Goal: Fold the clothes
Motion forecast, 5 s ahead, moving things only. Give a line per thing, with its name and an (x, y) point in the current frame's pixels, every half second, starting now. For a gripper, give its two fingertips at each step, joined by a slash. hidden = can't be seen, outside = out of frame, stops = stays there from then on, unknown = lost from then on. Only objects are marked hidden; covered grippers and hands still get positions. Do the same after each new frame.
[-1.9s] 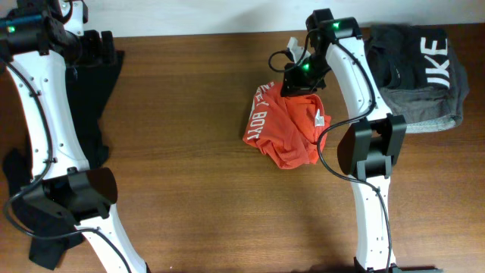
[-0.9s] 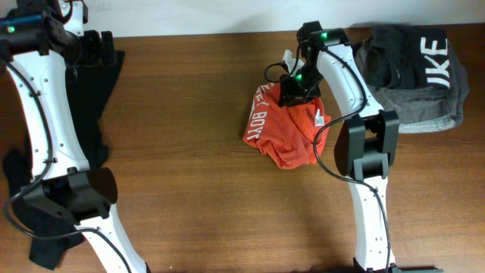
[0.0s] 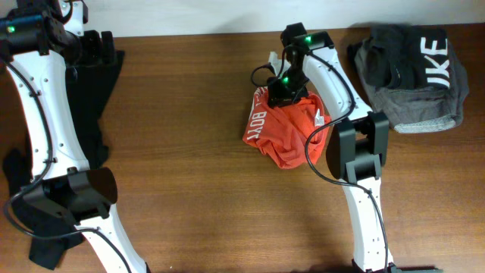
red shirt with white lettering: (287, 127) (297, 130) (312, 130) (307, 135) (301, 136) (293, 131) (285, 127) (280, 124) (280, 124) (278, 124) (273, 123)
robot's right gripper: (270, 106)/(277, 105) (295, 107)/(295, 107) (311, 101)/(311, 101) (298, 126)/(298, 126) (277, 125)/(277, 125) (252, 133)/(252, 133) (289, 97)/(299, 98) (289, 97)/(304, 100) (316, 85)/(347, 92) (313, 122)/(338, 131) (292, 123)/(308, 134)

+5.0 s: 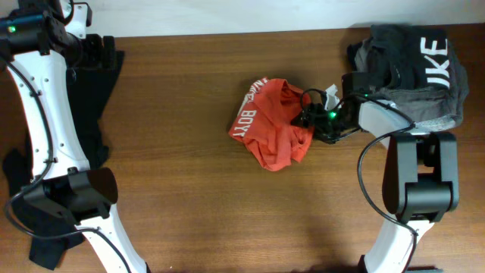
red shirt with white lettering: (273, 123) (247, 115) (274, 89) (317, 40) (375, 22) (407, 14) (415, 33) (422, 50) (424, 53) (421, 54) (421, 60)
robot's left gripper: (73, 64)/(116, 61) (76, 63)/(118, 60) (76, 63)/(118, 60) (76, 63)/(118, 60) (76, 63)/(118, 60) (76, 60)/(119, 57) (78, 59)/(120, 56) (86, 55)/(127, 53) (87, 52)/(129, 51) stops
robot's right gripper: (292, 123)/(308, 134) (276, 118)/(277, 118) (293, 68)/(294, 69) (340, 9)/(341, 10) outside outside (431, 29)/(431, 31) (440, 73)/(442, 100) (453, 67)/(464, 87) (428, 6)/(468, 9) (407, 53)/(438, 62)

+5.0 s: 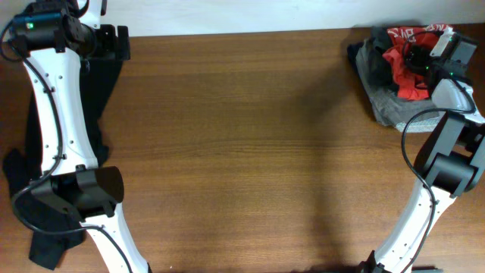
robot's right gripper: (407, 53)/(438, 62) (410, 52)/(440, 61) outside outside (459, 17)/outside (392, 70)/(447, 66) (356, 151)/(399, 148) (340, 167)/(380, 162) stops

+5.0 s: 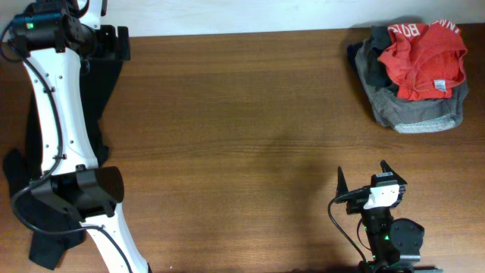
robot's left gripper: (87, 50)/(128, 49) (44, 32)/(99, 32) (52, 100)/(109, 98) (108, 148)/(153, 152) (121, 168)/(163, 172) (125, 173)/(166, 177) stops

